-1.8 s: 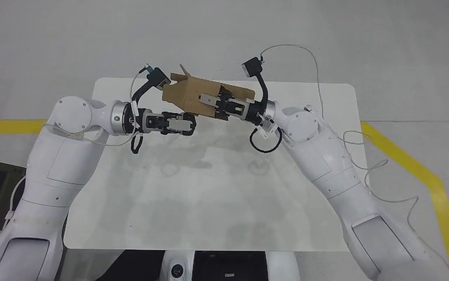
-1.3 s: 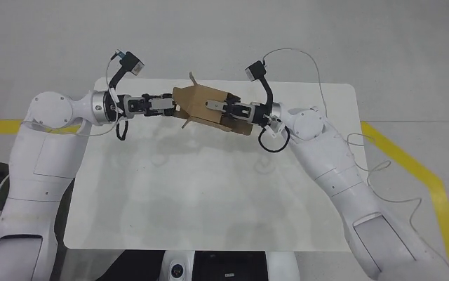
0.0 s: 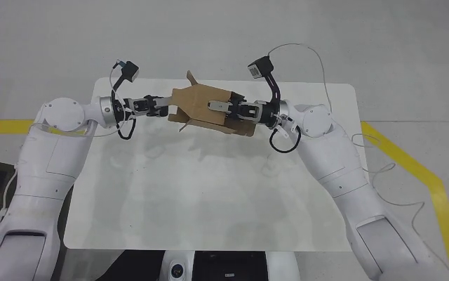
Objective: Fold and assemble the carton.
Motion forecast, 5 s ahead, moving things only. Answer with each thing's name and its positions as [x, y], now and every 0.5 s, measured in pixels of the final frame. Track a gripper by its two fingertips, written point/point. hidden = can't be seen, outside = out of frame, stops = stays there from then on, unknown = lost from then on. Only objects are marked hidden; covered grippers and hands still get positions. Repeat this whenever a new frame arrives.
brown cardboard carton: [211, 108] [207, 111] [204, 115] [201, 117] [205, 113] [207, 112] [206, 115] [206, 117] [202, 124] [203, 120] [203, 118]
robot's left gripper: [167, 106]/[174, 100] [175, 110]/[180, 108] [176, 109]/[181, 106] [177, 108]/[182, 105] [177, 108]/[181, 106] [174, 105]/[175, 103] [185, 113]/[187, 116] [174, 104]/[175, 103] [169, 102]/[171, 96] [173, 111]/[176, 106] [177, 115]/[180, 113]
robot's right gripper: [208, 104]/[208, 104] [204, 108]/[204, 108] [200, 114]/[199, 114] [195, 117]/[195, 117] [200, 111]/[200, 111] [204, 110]/[204, 110] [197, 114]/[197, 114] [201, 114]/[201, 114] [195, 128]/[195, 128] [200, 117]/[200, 117] [198, 119]/[198, 119]

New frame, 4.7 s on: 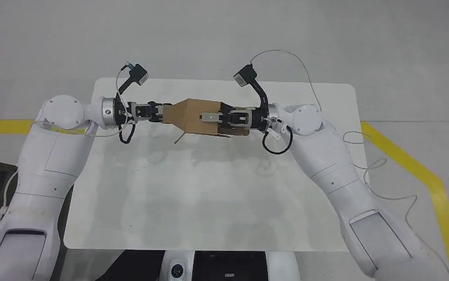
brown cardboard carton: [204, 117] [202, 119] [200, 121] [205, 115] [216, 100] [214, 103] [206, 111] stops
robot's left gripper: [174, 113]/[177, 110] [178, 116]/[182, 115] [179, 117]/[183, 116] [178, 117]/[182, 115] [176, 118]/[181, 118] [179, 120]/[186, 123] [176, 113]/[183, 115] [179, 117]/[187, 121] [172, 110]/[179, 111] [170, 105]/[175, 106] [168, 108]/[178, 109]
robot's right gripper: [200, 117]/[200, 117] [196, 120]/[196, 120] [195, 121]/[195, 121] [199, 116]/[198, 116] [214, 96]/[214, 96] [210, 97]/[210, 97] [200, 111]/[200, 111] [201, 110]/[201, 110] [207, 109]/[207, 109] [207, 111]/[207, 111] [201, 113]/[201, 113]

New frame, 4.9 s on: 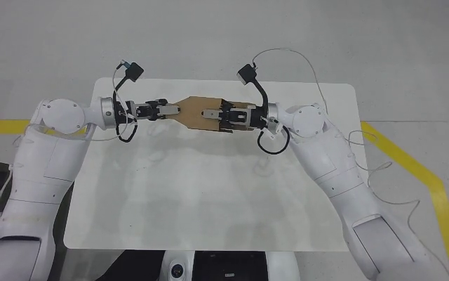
brown cardboard carton: [208, 114] [208, 114] [208, 115] [207, 116] [206, 116] [206, 117] [210, 124] [217, 135] [223, 144] [227, 147] [229, 149]
robot's left gripper: [169, 108]/[178, 110] [165, 105]/[173, 104] [171, 110]/[178, 111] [174, 112]/[180, 113] [179, 114]/[182, 115] [184, 116]/[185, 116] [169, 102]/[176, 110] [176, 100]/[190, 136] [186, 110]/[195, 152] [186, 110]/[195, 152] [191, 114]/[198, 158]
robot's right gripper: [202, 113]/[202, 113] [200, 114]/[200, 114] [198, 115]/[198, 115] [198, 114]/[198, 114] [196, 115]/[195, 115] [193, 116]/[193, 116] [204, 122]/[204, 122] [206, 132]/[206, 132] [208, 139]/[210, 140] [209, 140]/[226, 147] [223, 148]/[239, 152]

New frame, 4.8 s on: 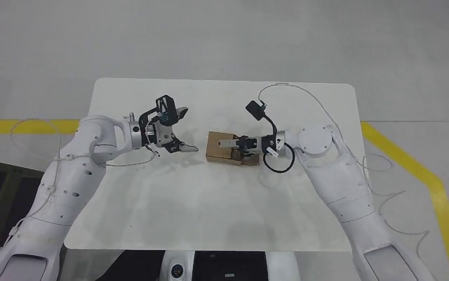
robot's left gripper: [187, 110]/[197, 153] [202, 125]/[205, 170] [205, 123]/[210, 166] [203, 126]/[207, 169] [213, 124]/[217, 166] stops
robot's right gripper: [220, 143]/[237, 150] [232, 145]/[249, 144] [236, 133]/[244, 130] [241, 139]/[241, 139] [244, 167]/[244, 167] [234, 165]/[234, 165] [225, 156]/[226, 156] [221, 154]/[221, 154] [238, 156]/[238, 156] [238, 151]/[238, 151] [229, 157]/[229, 157]

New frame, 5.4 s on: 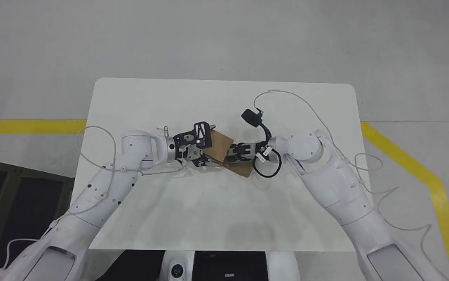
robot's right gripper: [224, 153]/[225, 153] [222, 151]/[222, 151] [240, 150]/[240, 150] [254, 169]/[256, 170] [247, 168]/[253, 170] [245, 165]/[252, 168] [248, 161]/[257, 165] [241, 162]/[250, 166] [232, 154]/[241, 158] [225, 151]/[233, 154] [228, 147]/[233, 151]

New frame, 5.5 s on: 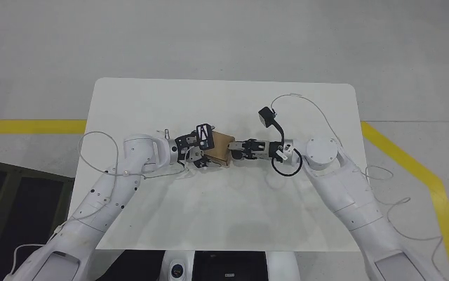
robot's left gripper: [212, 127]/[220, 168] [212, 128]/[220, 168] [212, 128]/[219, 168] [212, 128]/[219, 168] [212, 128]/[220, 169] [213, 129]/[220, 170] [213, 128]/[220, 169] [213, 128]/[220, 169] [213, 128]/[220, 169] [208, 125]/[215, 168] [174, 90]/[195, 127]
robot's right gripper: [228, 145]/[231, 149] [229, 147]/[232, 149] [233, 148]/[235, 150] [233, 150]/[236, 152] [230, 149]/[232, 150] [226, 148]/[229, 149] [233, 150]/[235, 151] [230, 155]/[231, 155] [231, 151]/[231, 151] [247, 139]/[251, 139] [273, 117]/[282, 105]

